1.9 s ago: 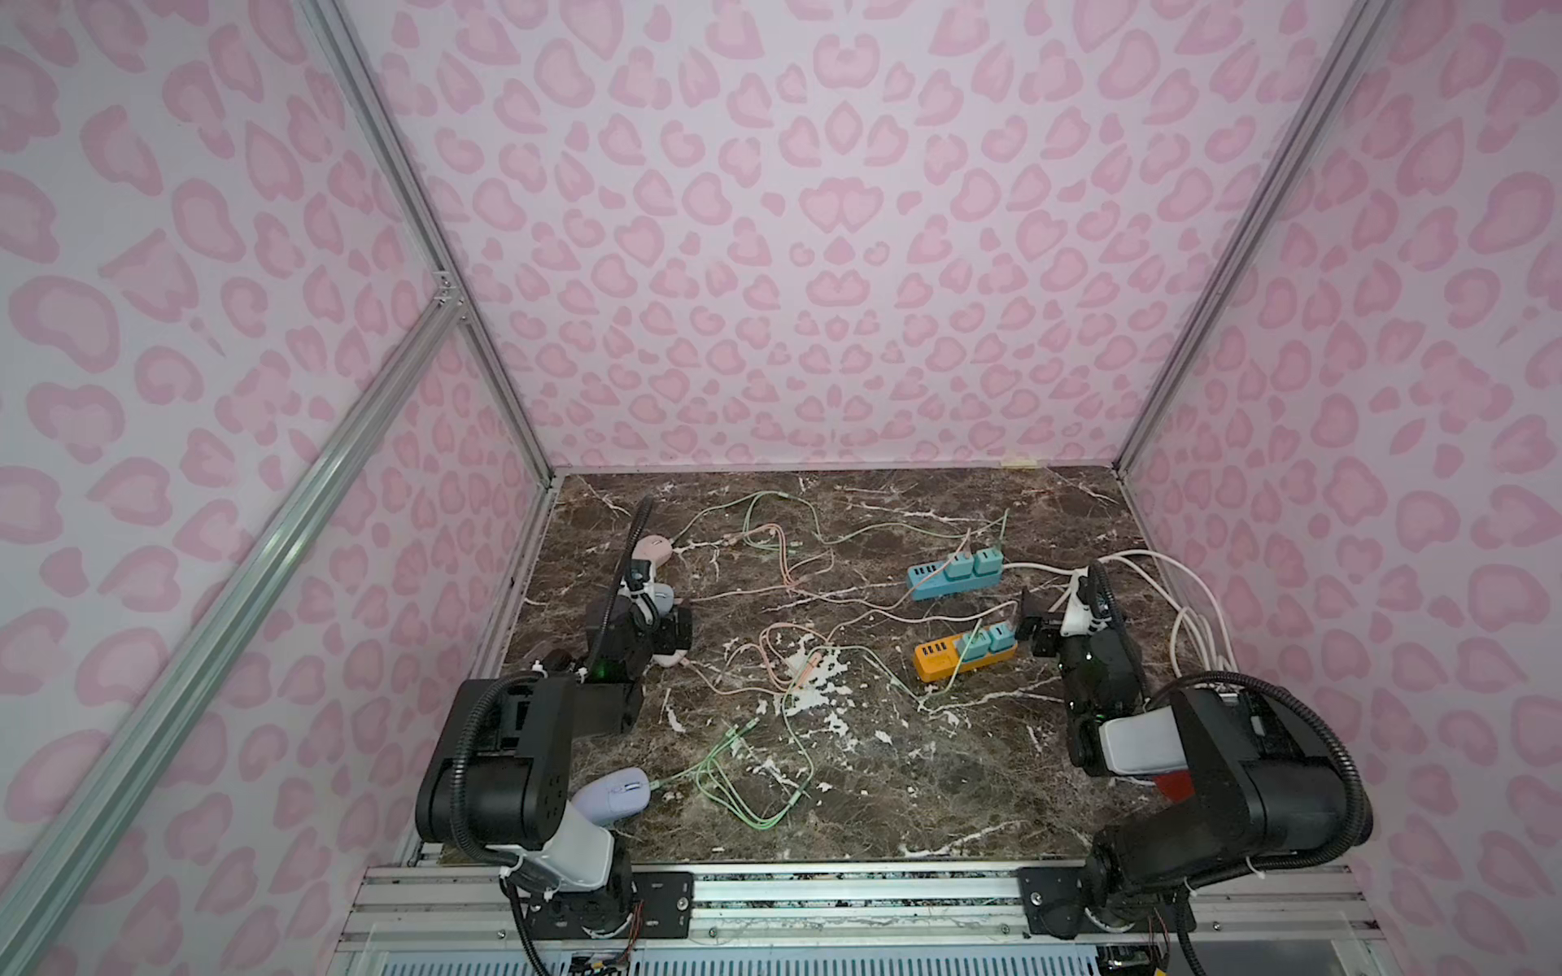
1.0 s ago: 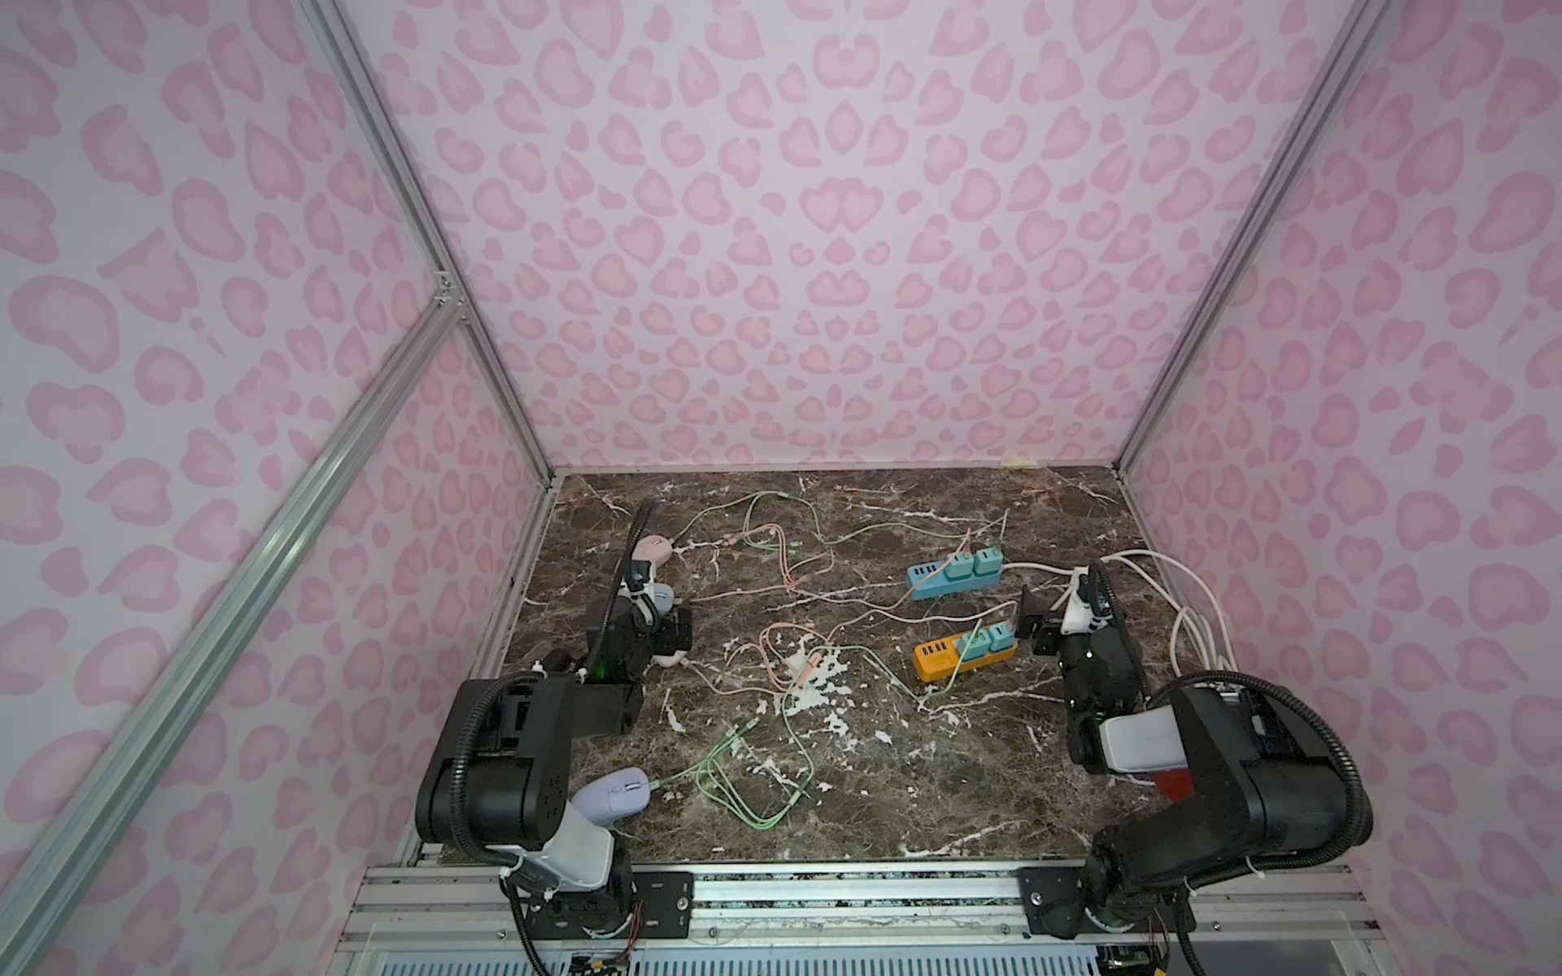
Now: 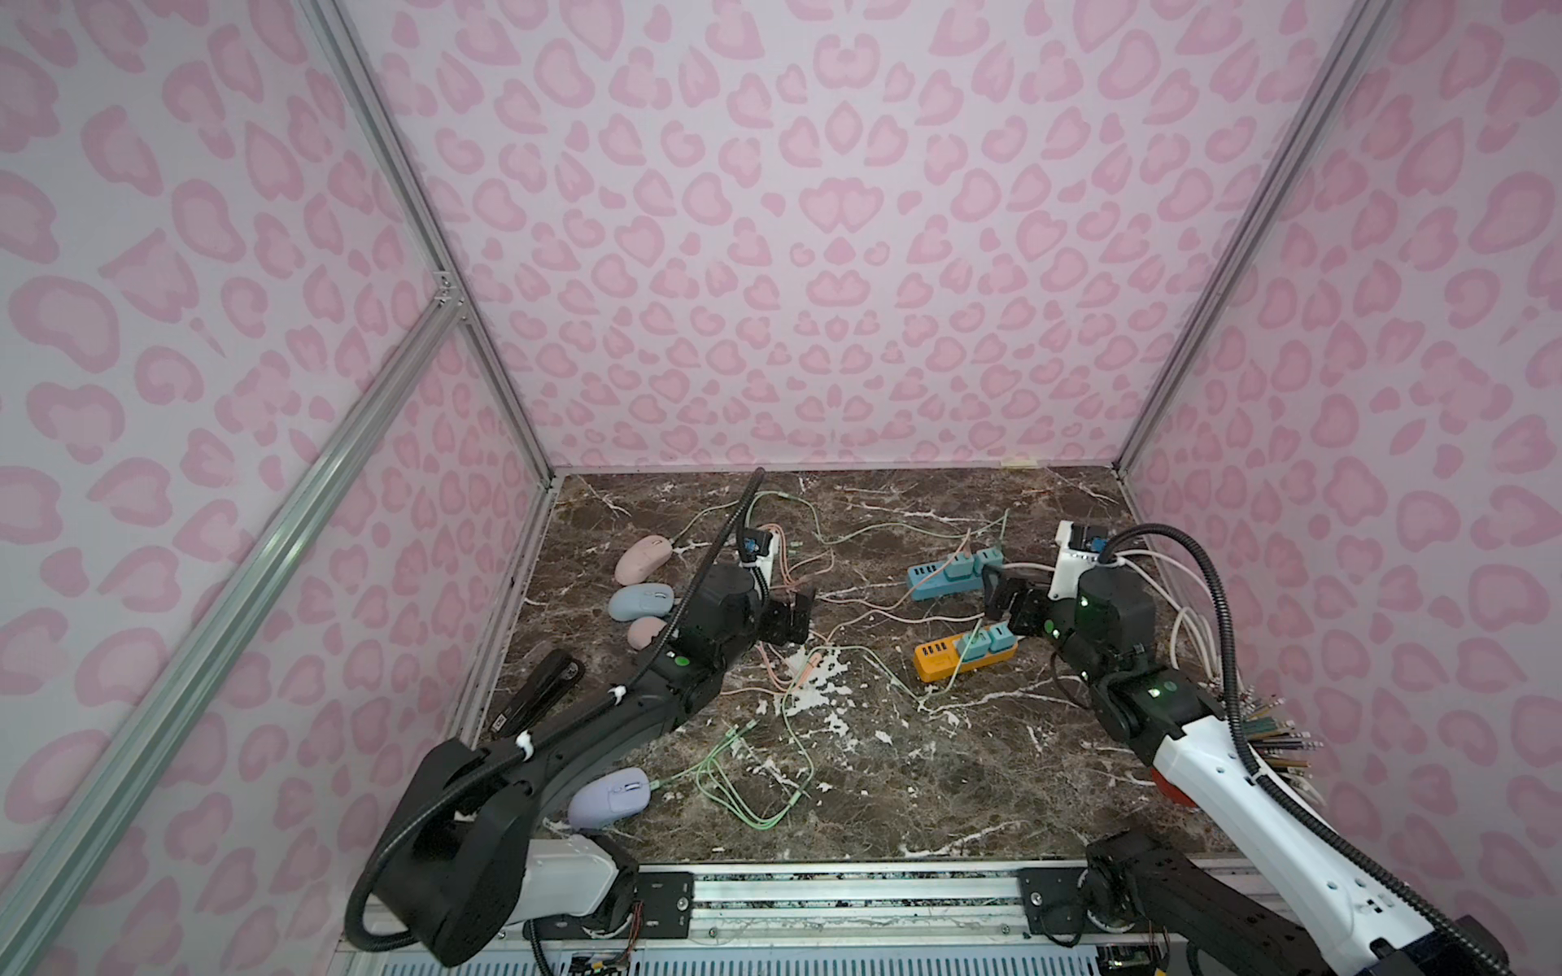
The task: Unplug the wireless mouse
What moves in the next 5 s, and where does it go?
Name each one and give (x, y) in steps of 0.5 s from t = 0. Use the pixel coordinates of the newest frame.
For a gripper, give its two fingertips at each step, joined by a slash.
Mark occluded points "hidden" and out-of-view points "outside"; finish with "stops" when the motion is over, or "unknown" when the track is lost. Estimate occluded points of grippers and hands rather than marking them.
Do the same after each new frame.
robot's left gripper: (754, 575)/(812, 590) (826, 612)/(874, 641) (869, 615)/(902, 647) (853, 622)/(896, 678) (876, 627)/(904, 664) (885, 650)/(916, 687) (826, 603)/(880, 634) (859, 610)/(911, 638) (872, 633)/(907, 655) (885, 631)/(921, 656) (885, 624)/(923, 650)
robot's right gripper: (984, 571)/(1043, 577) (951, 658)/(1000, 658) (948, 672)/(991, 673) (961, 707)/(1005, 722) (953, 665)/(994, 669) (957, 652)/(998, 651) (951, 651)/(992, 648) (950, 648)/(991, 645) stops

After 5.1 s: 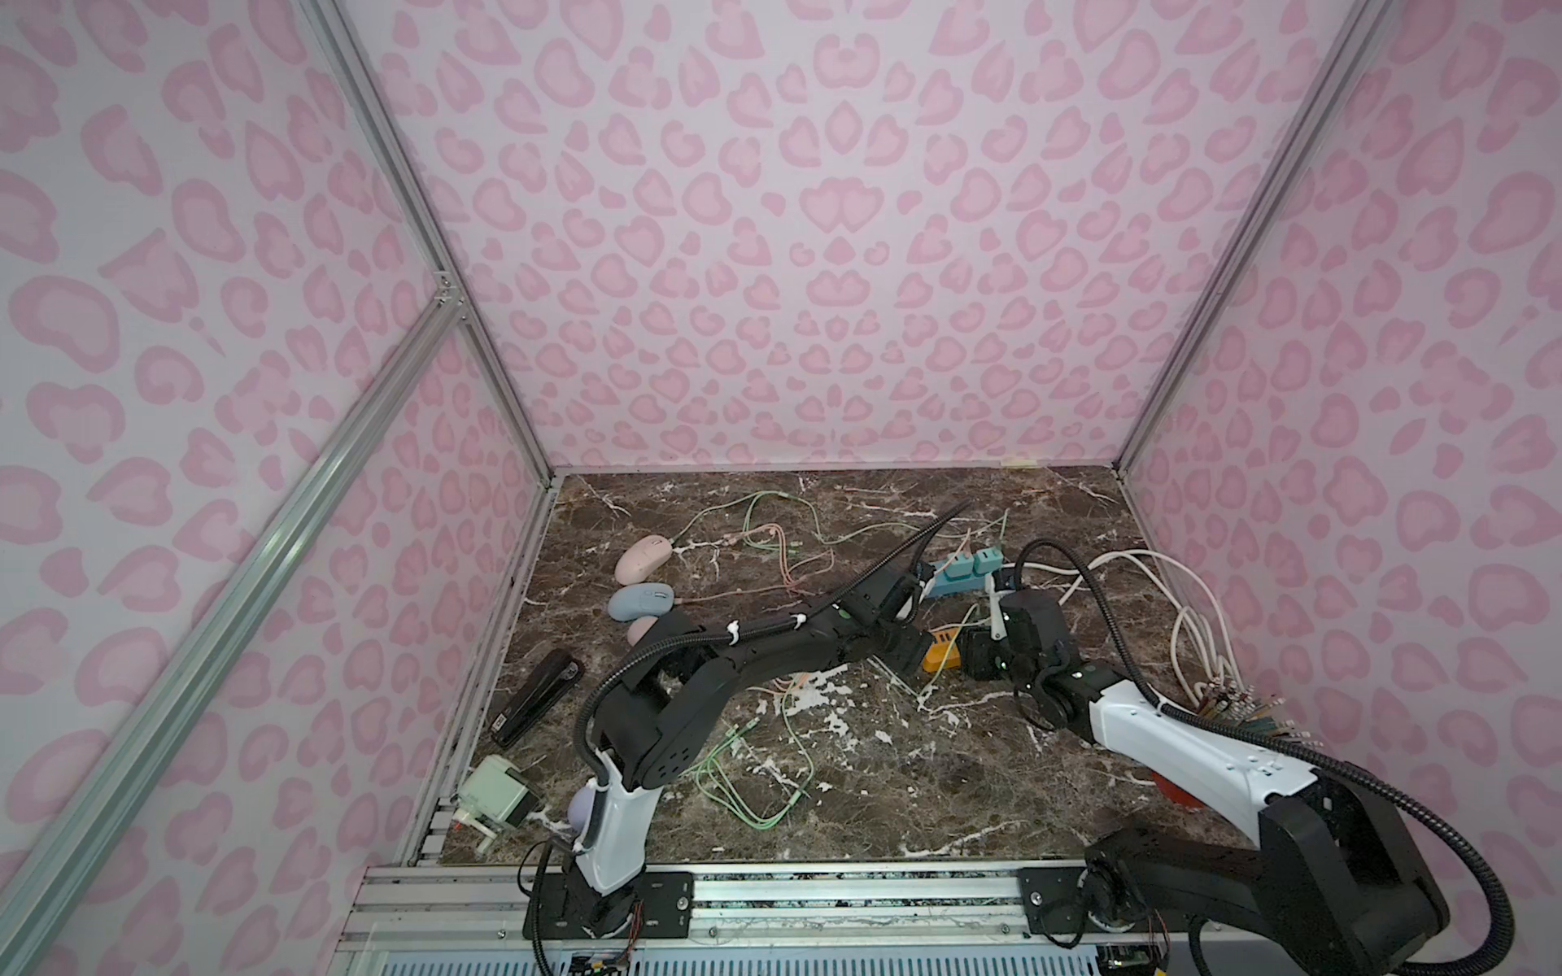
teal USB charger: hidden hidden hidden hidden (958, 659) (952, 688) (938, 702) (938, 722) (918, 656) (897, 637) (889, 637)
robot's left gripper: (890, 621)/(928, 647) (904, 618)/(941, 643) (903, 618)/(940, 643) (904, 618)/(941, 642) (897, 633)/(930, 667) (906, 633)/(935, 668) (865, 628)/(902, 661) (854, 632)/(892, 667) (869, 630)/(899, 673) (900, 632)/(909, 645) (885, 644)/(897, 659)
robot's right gripper: (958, 638)/(993, 637) (957, 635)/(992, 634) (965, 631)/(983, 630) (962, 625)/(984, 624) (952, 653)/(973, 652) (951, 682)/(971, 683) (935, 694)/(957, 693) (938, 728)/(960, 726) (903, 648)/(921, 642) (891, 630)/(909, 625) (910, 619)/(935, 612)

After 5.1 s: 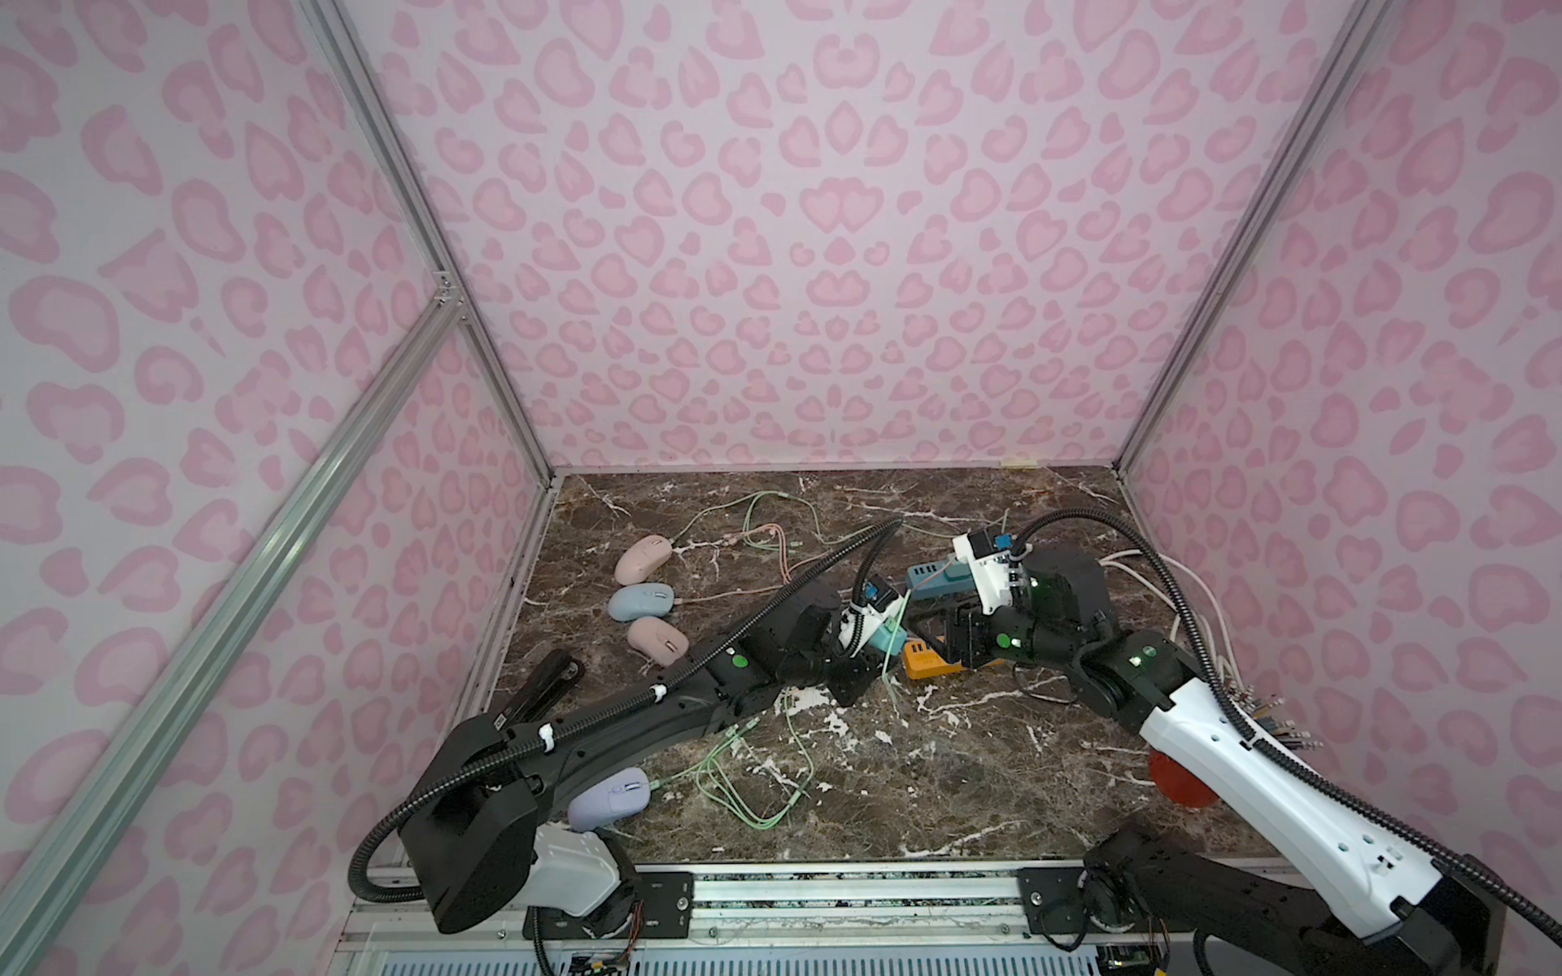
teal USB charger: (888, 637) (886, 647) (874, 666) (832, 625) hidden hidden hidden (879, 661) stops
robot's left gripper: (883, 647)/(895, 662) (882, 658)/(894, 672) (863, 677)/(875, 691) (817, 634)/(833, 645) (854, 640)/(869, 649) (865, 668)/(884, 679) (832, 619)/(871, 635) (767, 625)/(809, 642) (746, 627)/(784, 640) (725, 611)/(766, 631) (705, 612)/(748, 633)
robot's right gripper: (909, 622)/(932, 614) (893, 625)/(906, 618) (923, 571)/(924, 571) (924, 583)/(925, 583) (925, 647)/(926, 646) (933, 654)/(935, 653) (915, 665)/(916, 665) (857, 682)/(888, 661) (764, 781)/(782, 752) (698, 791)/(713, 767) (694, 764)/(706, 747)

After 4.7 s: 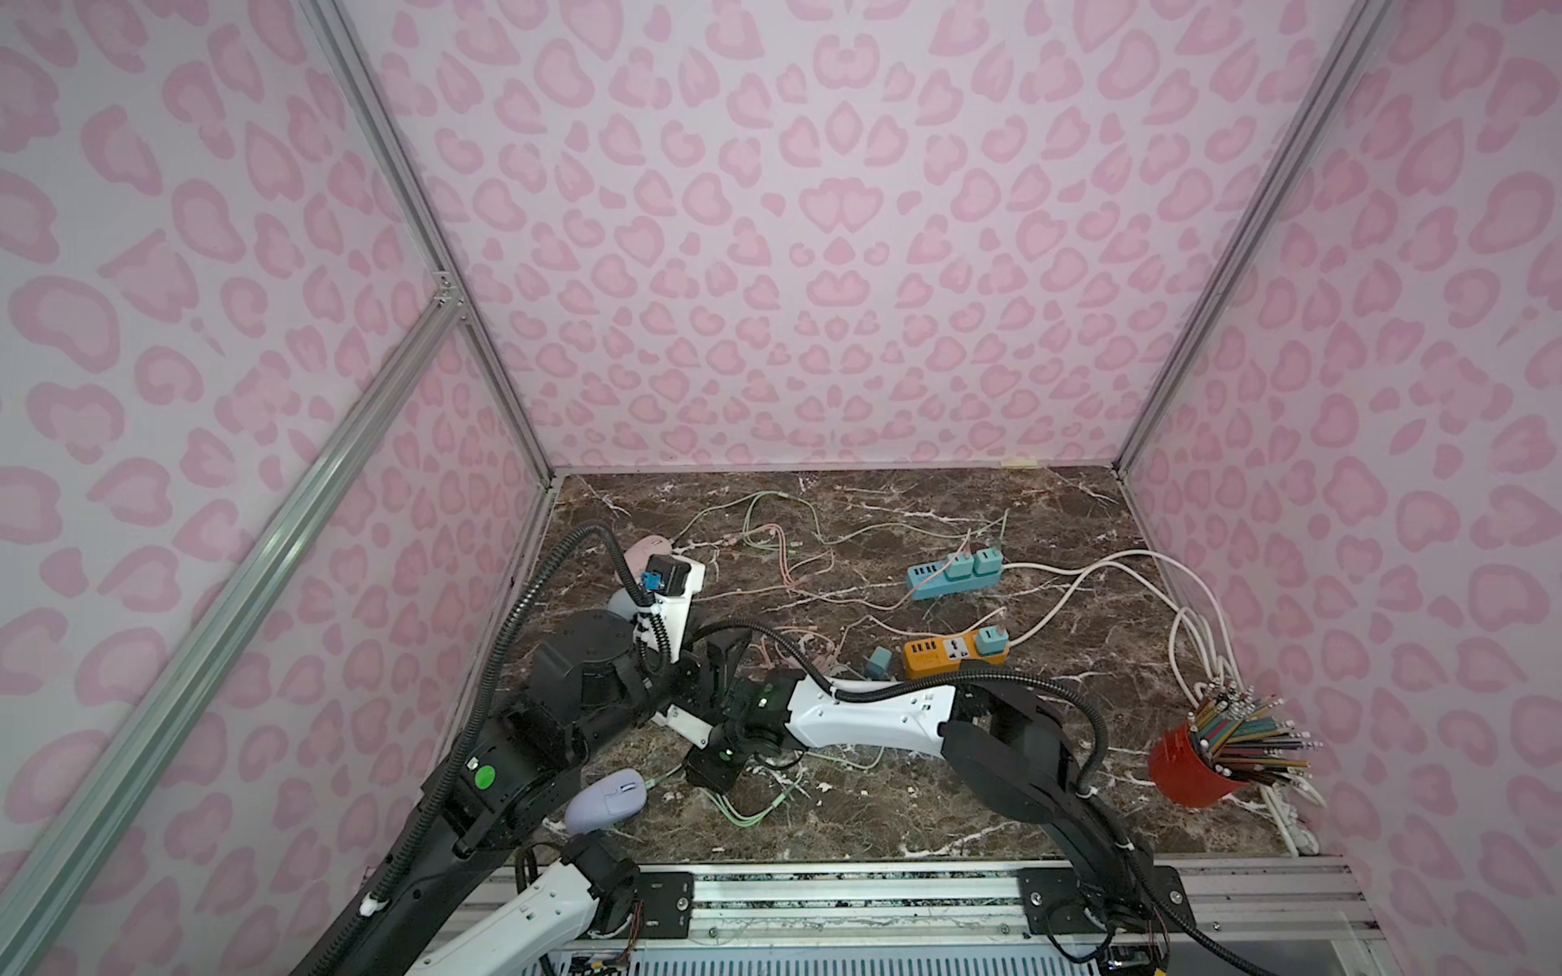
lavender wireless mouse: (605, 800) (612, 799) (711, 732) (814, 678) (843, 693) (848, 660) (833, 614) (876, 639) (848, 642) (852, 637) (857, 632)
green charging cable: (764, 776) (767, 772) (804, 744) (847, 712) (860, 699) (860, 696) (859, 699) (865, 694) stops
robot's left gripper: (708, 612)/(751, 632) (700, 614)/(743, 635) (683, 598)/(739, 624) (764, 607)/(807, 632) (817, 602)/(856, 636) (834, 612)/(864, 654) (795, 596)/(839, 627) (826, 607)/(861, 640) (859, 629)/(879, 663) stops
robot's right gripper: (691, 779)/(705, 758) (697, 752)/(697, 751) (737, 686)/(738, 685) (824, 633)/(825, 632) (836, 601)/(836, 600) (853, 576)/(854, 575) (856, 574)/(857, 574) (855, 575)/(856, 574) (858, 569)/(859, 568) (863, 564)/(864, 563) (869, 554)/(870, 554)

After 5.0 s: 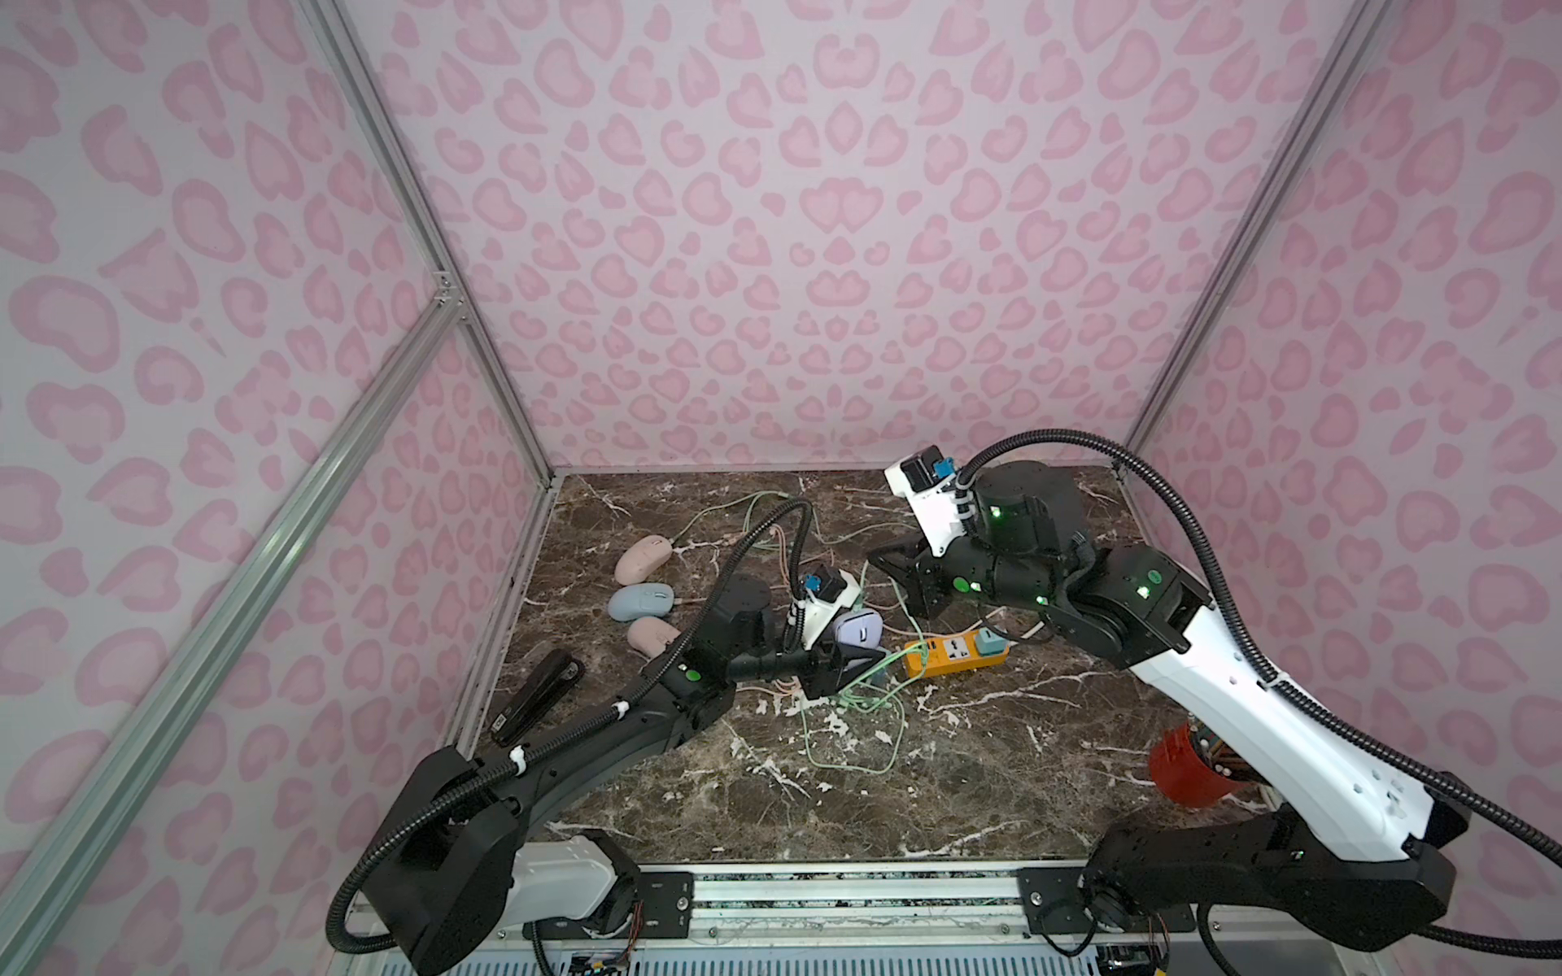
lavender wireless mouse: (857, 632) (864, 622) (864, 622) (861, 629) (859, 635) (858, 638) (857, 640) (845, 650) (815, 670) (786, 691) (751, 740)
green charging cable: (869, 686) (869, 683) (874, 678) (874, 685) (874, 691) (874, 692) (874, 692) (872, 692) (868, 690) (864, 688) (862, 717)
robot's left gripper: (868, 631)/(884, 658) (872, 632)/(886, 656) (868, 635)/(881, 657) (864, 641)/(877, 663) (860, 649)/(873, 670) (859, 649)/(873, 670) (860, 647)/(874, 667) (857, 662)/(869, 682) (835, 694)/(849, 713) (783, 714)/(804, 723) (747, 771)/(769, 769)
robot's right gripper: (869, 554)/(870, 554) (862, 546)/(862, 546) (895, 528)/(896, 528) (882, 555)/(918, 537) (860, 569)/(874, 562) (870, 573)/(883, 568) (867, 594)/(880, 589) (860, 568)/(861, 568) (873, 528)/(873, 528) (832, 565)/(832, 565) (824, 679)/(836, 675)

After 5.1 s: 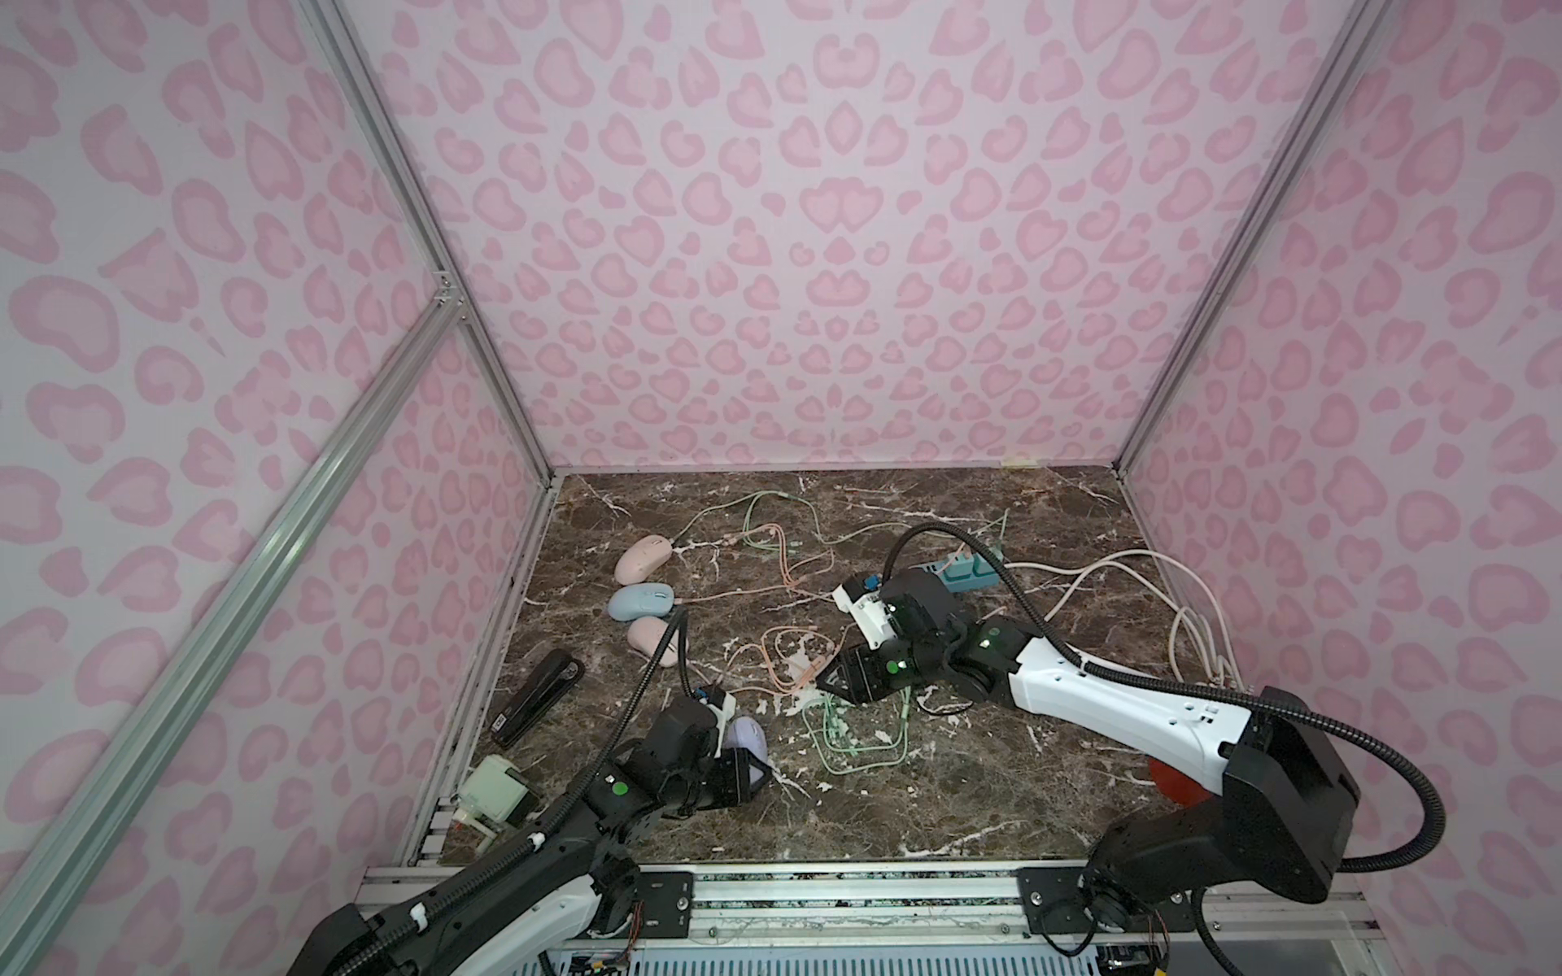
teal USB charger: hidden hidden (991, 642) (991, 642) (991, 642) (991, 642) hidden hidden (932, 654) hidden hidden
robot's left gripper: (748, 776)/(769, 773) (749, 785)/(775, 780) (715, 746)/(769, 738) (855, 677)/(880, 688) (909, 640)/(935, 656) (917, 642)/(942, 660) (918, 641)/(943, 661) (928, 675)/(952, 698) (927, 683)/(945, 709) (917, 668)/(934, 692) (920, 670)/(933, 688)
robot's right gripper: (819, 681)/(839, 673) (904, 617)/(927, 613) (990, 650)/(1024, 653) (978, 641)/(1016, 643) (980, 635)/(1010, 636) (982, 635)/(1006, 636) (978, 622)/(1000, 622) (964, 620)/(986, 619) (936, 646)/(954, 642) (928, 662)/(943, 658) (923, 666)/(936, 665)

